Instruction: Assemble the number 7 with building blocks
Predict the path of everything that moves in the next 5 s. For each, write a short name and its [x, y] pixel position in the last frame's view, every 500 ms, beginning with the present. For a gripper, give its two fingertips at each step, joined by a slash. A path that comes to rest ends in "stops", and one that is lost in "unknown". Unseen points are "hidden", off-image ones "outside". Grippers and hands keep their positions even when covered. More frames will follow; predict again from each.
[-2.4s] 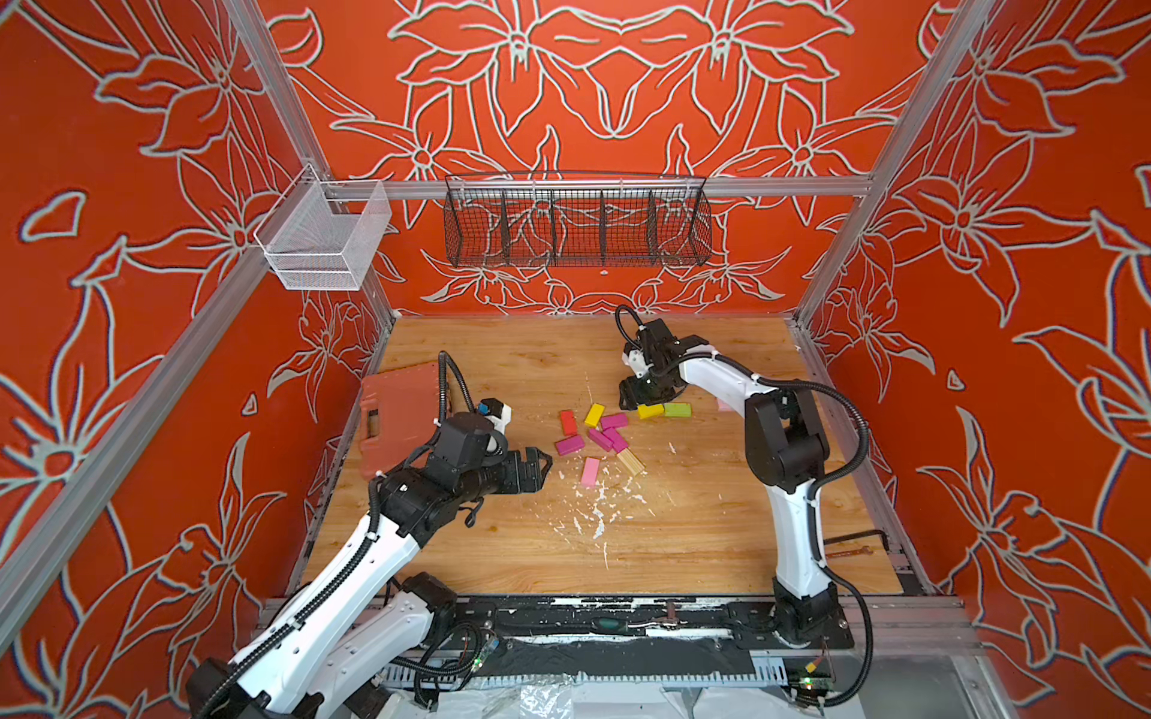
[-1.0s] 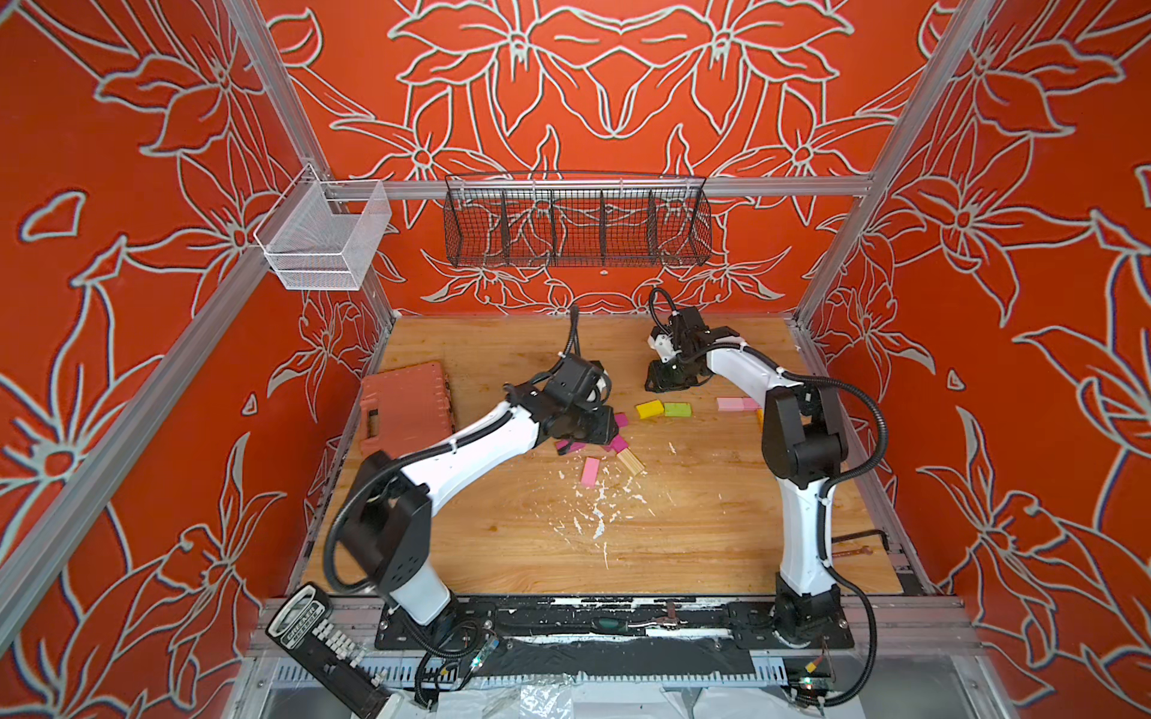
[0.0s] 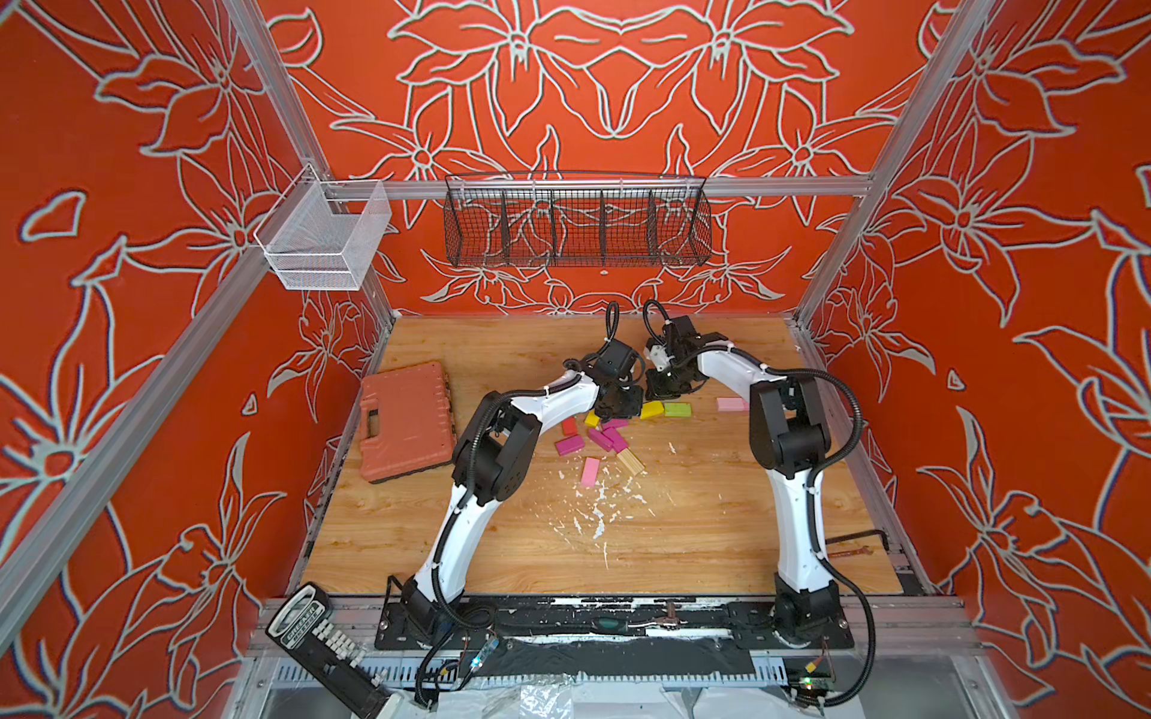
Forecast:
left gripper: [642, 404]/[635, 417] [644, 403]/[638, 415] [646, 403]/[640, 413] [646, 403]/[640, 413] [647, 401]/[642, 413] [649, 401]/[644, 413] [648, 399]/[642, 412] [647, 399]/[642, 412] [639, 399]/[632, 415] [622, 398]/[616, 415] [601, 413]/[595, 432]
right gripper: [647, 392]/[653, 401] [647, 392]/[653, 401] [665, 383]/[669, 392] [696, 393]/[701, 402] [694, 400]/[698, 409] [693, 404]/[696, 413] [691, 403]/[694, 412] [689, 401]/[694, 410] [692, 395]/[696, 404] [651, 432]/[661, 444] [643, 446]/[656, 456]

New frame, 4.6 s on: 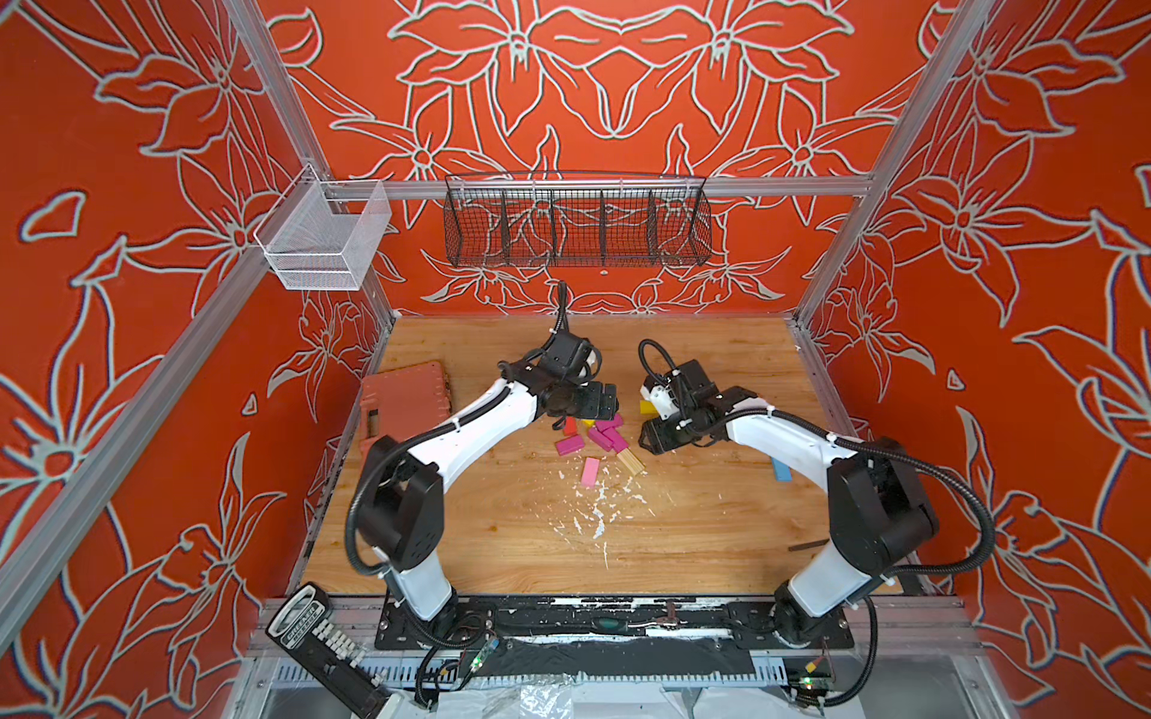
natural wood block: [631, 462] hidden hidden [683, 444] [687, 438] [687, 433] stops
left gripper: [619, 397]/[613, 415] [597, 417]/[590, 436] [574, 436]/[568, 457] [561, 446]/[554, 467] stops
right gripper: [640, 442]/[653, 455] [644, 446]/[656, 457] [647, 450]/[660, 459] [674, 448]/[689, 448] [679, 440]/[693, 440] [682, 438]/[695, 439] [689, 445]/[698, 450] [695, 452]/[701, 460] [695, 446]/[700, 453] [692, 439]/[697, 448] [690, 437]/[695, 446]

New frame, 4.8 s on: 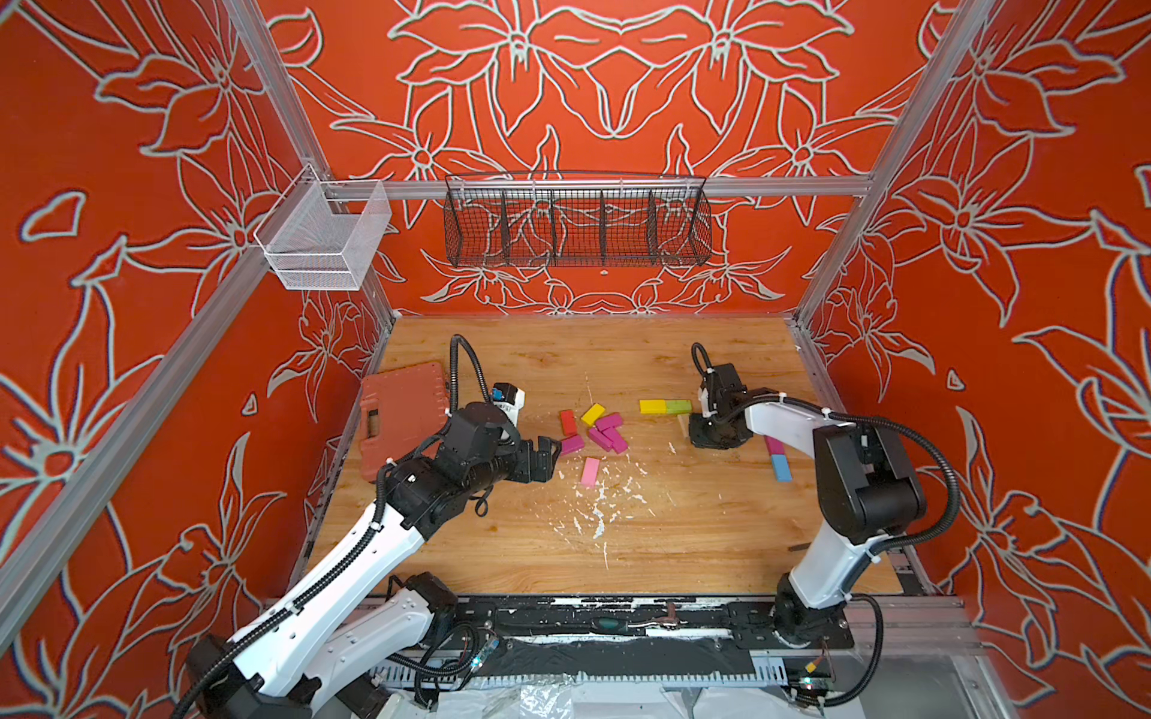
left gripper: [563, 448]/[554, 471] [561, 448]/[552, 471] [551, 459]/[542, 483] [544, 467]/[534, 493] [546, 467]/[536, 492] [553, 462]/[544, 487] [563, 458]/[552, 482] stops
right gripper: [691, 437]/[696, 446] [689, 437]/[694, 446] [645, 446]/[656, 452] [614, 452]/[628, 455] [618, 449]/[631, 451] [639, 456]/[652, 457] [676, 465]/[688, 467] [696, 468]/[708, 470] [691, 460]/[703, 462] [687, 459]/[701, 460] [677, 451]/[690, 455]

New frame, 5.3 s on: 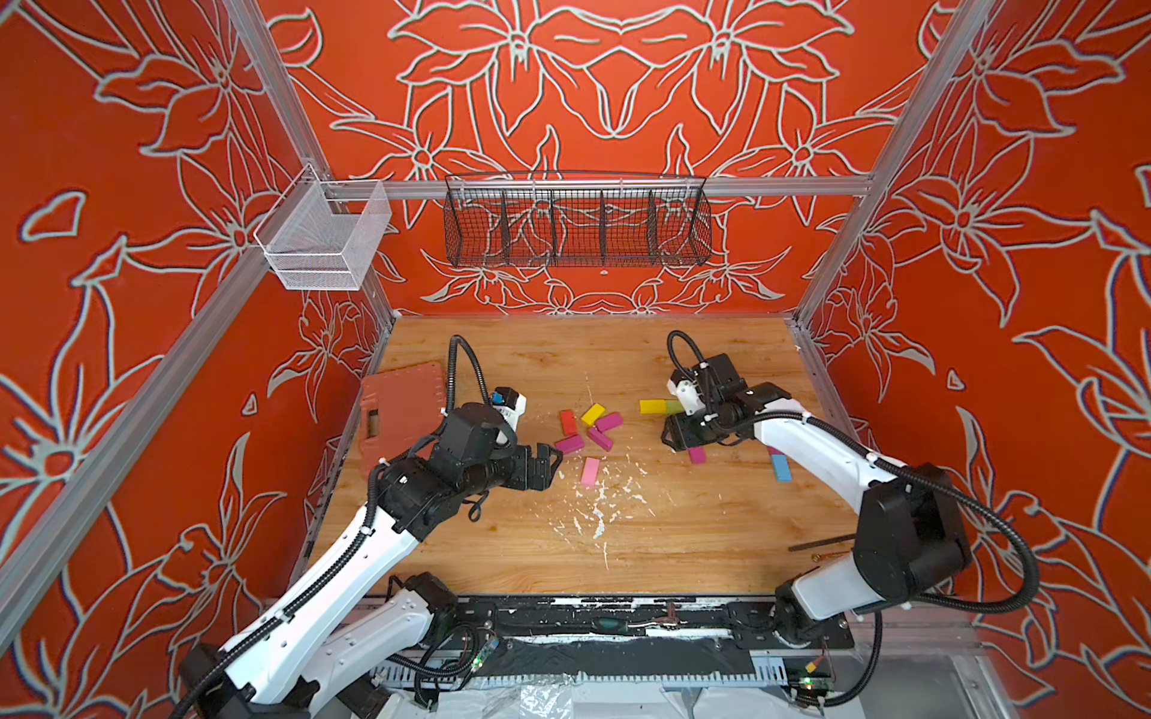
magenta block: [599, 439] [599, 439] hidden [620, 447] [658, 467] hidden hidden hidden [703, 481] [700, 475] [698, 471]
left gripper: [561, 455]/[552, 478] [548, 468]/[536, 495] [540, 473]/[529, 502] stops
right gripper: [664, 440]/[676, 449] [613, 439]/[625, 446] [597, 444]/[609, 447] [619, 452]/[631, 454] [665, 477]/[678, 478] [700, 500]/[712, 502] [700, 500]/[712, 502] [697, 493]/[710, 493] [694, 484]/[708, 484] [692, 476]/[707, 476] [691, 474]/[707, 474]

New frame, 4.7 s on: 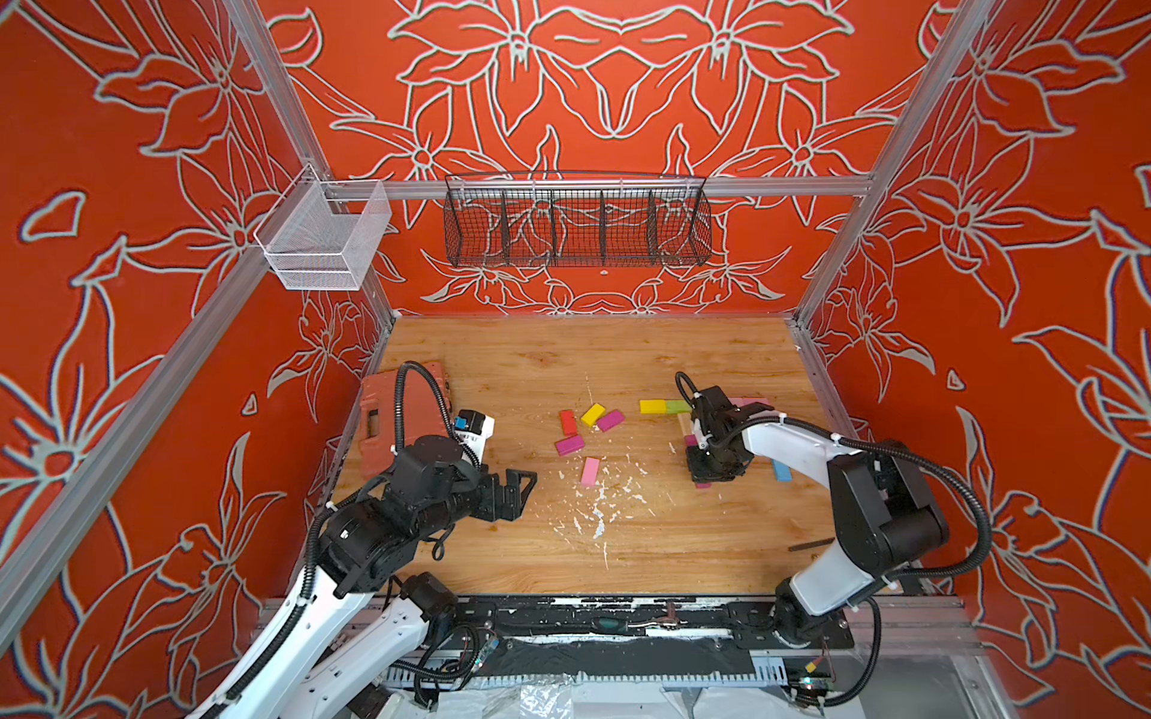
right gripper: [692, 476]/[707, 476] [691, 473]/[707, 473] [685, 442]/[696, 446] [662, 390]/[671, 396] [663, 391]/[672, 397] [664, 394]/[673, 399] [665, 397]/[673, 402] [682, 407]/[690, 412] [703, 430]/[709, 437] stops

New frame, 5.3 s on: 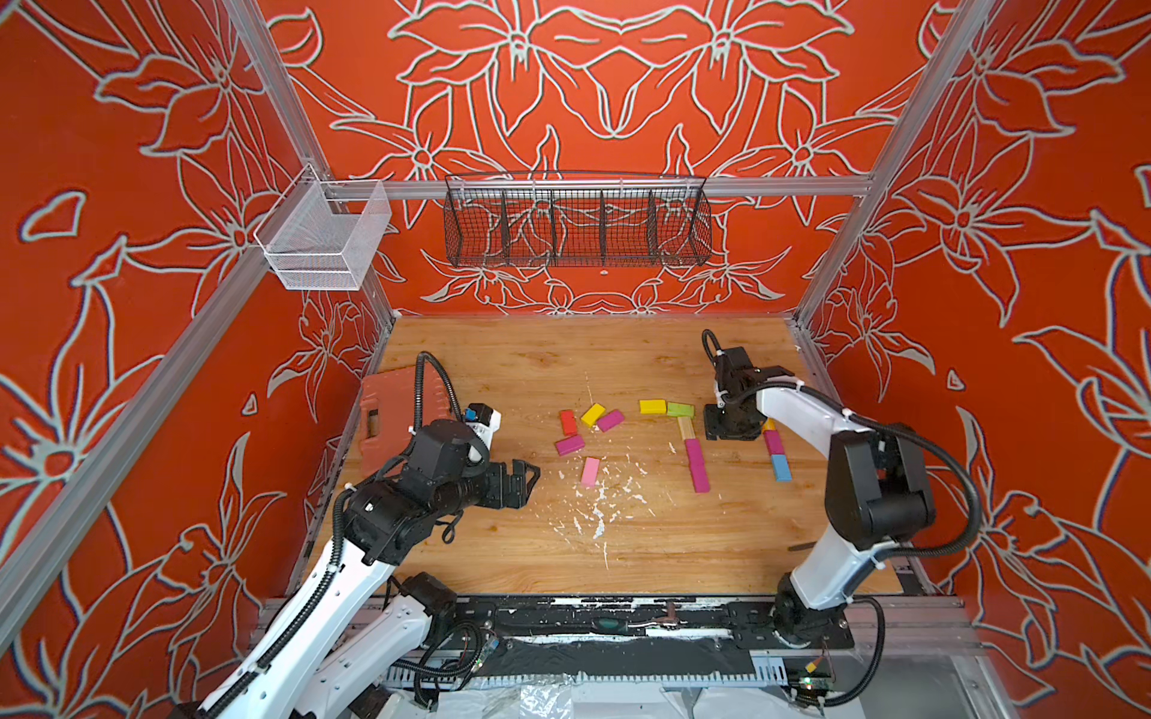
right gripper: [705, 431]/[710, 440] [706, 481]/[712, 488] [701, 494]/[708, 501] [698, 492]/[705, 499] [696, 489]/[704, 497] [696, 486]/[703, 493] [698, 457]/[704, 464] [699, 429]/[705, 436] stops

